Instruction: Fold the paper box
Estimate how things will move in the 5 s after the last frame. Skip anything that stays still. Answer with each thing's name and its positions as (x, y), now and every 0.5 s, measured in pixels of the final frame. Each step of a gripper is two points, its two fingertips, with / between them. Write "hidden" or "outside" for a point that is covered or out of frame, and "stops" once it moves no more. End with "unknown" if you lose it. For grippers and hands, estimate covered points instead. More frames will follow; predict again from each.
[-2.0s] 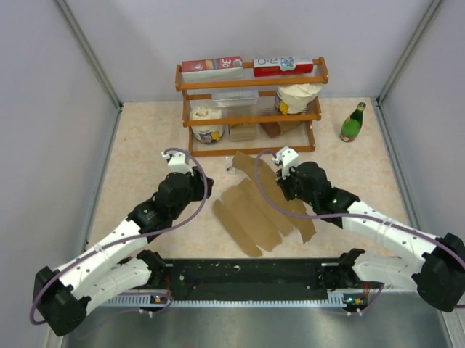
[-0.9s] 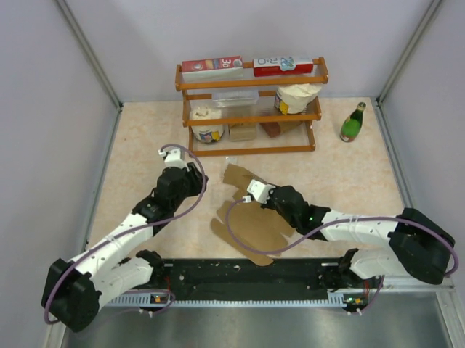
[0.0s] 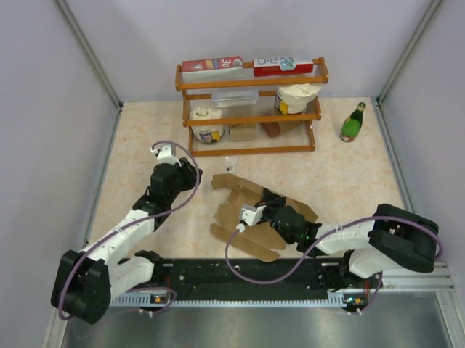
brown cardboard box blank: (260, 217) (262, 219) (262, 223) (263, 225) stops
robot's left gripper: (193, 173)/(201, 171) (206, 179)/(215, 177) (222, 178)/(229, 178) (226, 188)/(230, 189) (227, 194)/(230, 196) (230, 197)/(233, 199) (232, 200)/(236, 203) (237, 204)/(242, 209) (235, 201)/(242, 206) stops
robot's right gripper: (263, 189)/(263, 189) (263, 190)/(263, 190) (263, 193)/(263, 193) (263, 195)/(263, 195) (263, 195)/(263, 195) (263, 196)/(263, 196) (263, 195)/(263, 195) (263, 196)/(263, 196) (262, 197)/(262, 197) (262, 198)/(262, 198) (260, 202)/(261, 200)

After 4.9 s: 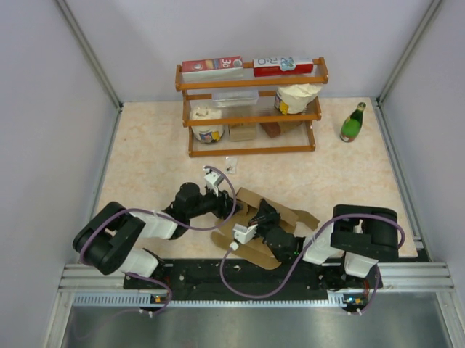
robot's left gripper: (234, 200)/(242, 206) (234, 201)/(243, 207) (234, 199)/(244, 205) (236, 199)/(244, 204) (239, 199)/(242, 200) (240, 199)/(241, 199) (230, 196)/(247, 204) (227, 195)/(245, 204) (225, 205)/(242, 214) (216, 204)/(232, 212) (213, 203)/(231, 210)
robot's right gripper: (260, 201)/(261, 199) (260, 205)/(261, 201) (259, 207)/(260, 202) (258, 207)/(260, 202) (258, 208)/(260, 202) (258, 208)/(260, 202) (259, 209)/(261, 202) (257, 212)/(261, 202) (256, 215)/(261, 202) (255, 216)/(260, 203) (251, 220)/(257, 201)

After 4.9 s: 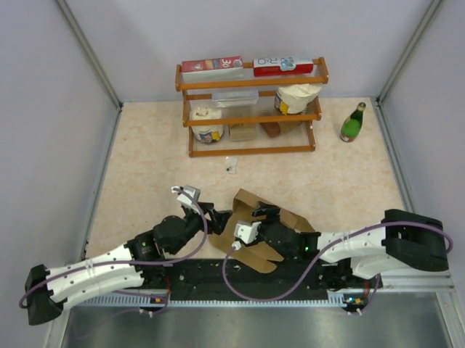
brown cardboard box blank: (259, 230) (259, 230) (259, 230) (259, 230) (259, 230) (259, 230) (259, 230) (259, 231) (259, 233) (257, 230) (250, 219)
robot's left gripper: (213, 204)/(231, 211) (211, 194)/(230, 202) (231, 159)/(249, 166) (274, 174)/(282, 180) (278, 185)/(283, 190) (279, 189)/(283, 194) (274, 195)/(278, 198) (269, 194)/(273, 197) (258, 200)/(262, 203) (245, 188)/(251, 192) (234, 182)/(242, 186)
robot's right gripper: (252, 220)/(258, 202) (251, 222)/(260, 201) (277, 191)/(297, 182) (299, 208)/(318, 208) (304, 224)/(318, 225) (303, 226)/(315, 226) (303, 223)/(310, 224) (303, 220)/(304, 220) (298, 211)/(298, 211) (290, 192)/(290, 192) (281, 182)/(282, 182)

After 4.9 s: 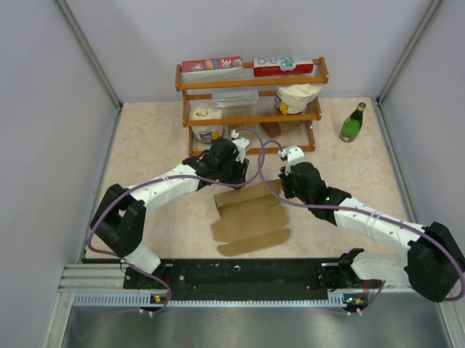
robot's left gripper: (237, 180)/(244, 184) (229, 186)/(237, 189) (225, 177)/(232, 180) (229, 188)/(230, 189) (231, 190)/(231, 190) (232, 195)/(232, 195) (234, 197)/(234, 197) stops
robot's right gripper: (283, 181)/(283, 181) (279, 190)/(286, 186) (282, 187)/(287, 185) (277, 185)/(278, 185) (275, 184)/(275, 184) (270, 189)/(270, 189) (265, 187)/(266, 187) (274, 191)/(275, 191) (277, 197)/(278, 197) (274, 197)/(275, 197) (273, 198)/(274, 198)

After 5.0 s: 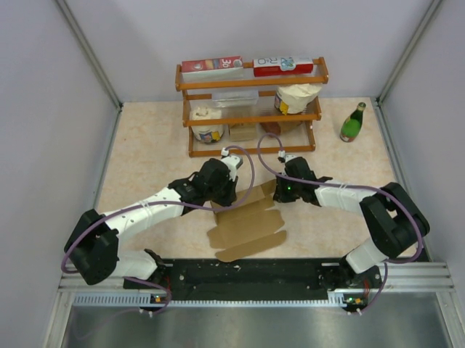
robot's right gripper: (273, 198)/(275, 198) (269, 198)/(270, 198) (262, 197)/(263, 197) (259, 200)/(260, 200) (259, 202)/(260, 202) (260, 204)/(261, 204) (268, 202)/(269, 202) (261, 198)/(262, 198) (268, 192)/(271, 192) (285, 178)/(294, 175) (280, 185)/(291, 179)

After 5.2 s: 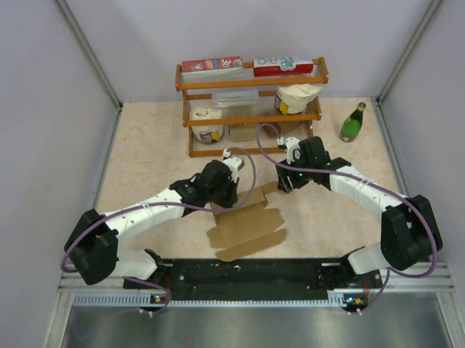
robot's right gripper: (279, 187)/(290, 180) (281, 188)/(283, 186) (280, 188)/(280, 188) (278, 197)/(278, 197) (272, 205)/(274, 204) (267, 207)/(271, 205) (270, 199)/(276, 197) (280, 181)/(282, 181) (273, 196)/(274, 196) (265, 203)/(268, 203) (265, 207)/(269, 205)

